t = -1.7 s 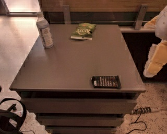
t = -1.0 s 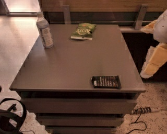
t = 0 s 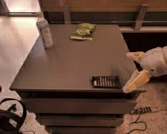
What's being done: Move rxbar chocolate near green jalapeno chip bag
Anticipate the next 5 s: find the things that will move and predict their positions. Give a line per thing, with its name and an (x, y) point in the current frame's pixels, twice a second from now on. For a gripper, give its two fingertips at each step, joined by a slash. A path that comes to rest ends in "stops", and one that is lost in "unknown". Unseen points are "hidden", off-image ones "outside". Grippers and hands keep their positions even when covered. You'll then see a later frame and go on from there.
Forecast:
robot gripper with yellow fingers: (127, 55)/(125, 91) (122, 57)/(119, 92) (118, 59)/(114, 93) (115, 60)/(109, 94) (113, 61)/(106, 95) (106, 67)/(101, 91) (103, 70)/(99, 90) (101, 73)/(98, 89) (100, 75)/(98, 89) stops

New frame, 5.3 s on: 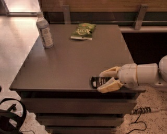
black rxbar chocolate bar: (106, 82) (106, 82) (105, 82) (105, 82) (105, 82) (106, 81) (107, 77) (107, 76) (108, 76) (108, 75) (108, 72)
robot gripper with yellow fingers: (100, 75)/(98, 89) (100, 75)/(98, 89) (100, 73)/(98, 89) (103, 69)/(98, 91) (109, 60)/(100, 95) (104, 65)/(98, 86) (100, 70)/(97, 79) (98, 73)/(97, 76) (97, 74)/(97, 75) (97, 72)/(97, 74) (98, 67)/(98, 69)

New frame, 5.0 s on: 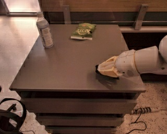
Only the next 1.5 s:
black rxbar chocolate bar: (108, 72) (106, 75) stops
robot gripper with yellow fingers: (98, 67)/(98, 69) (94, 59)/(94, 62) (93, 56)/(92, 59) (92, 56)/(92, 59)

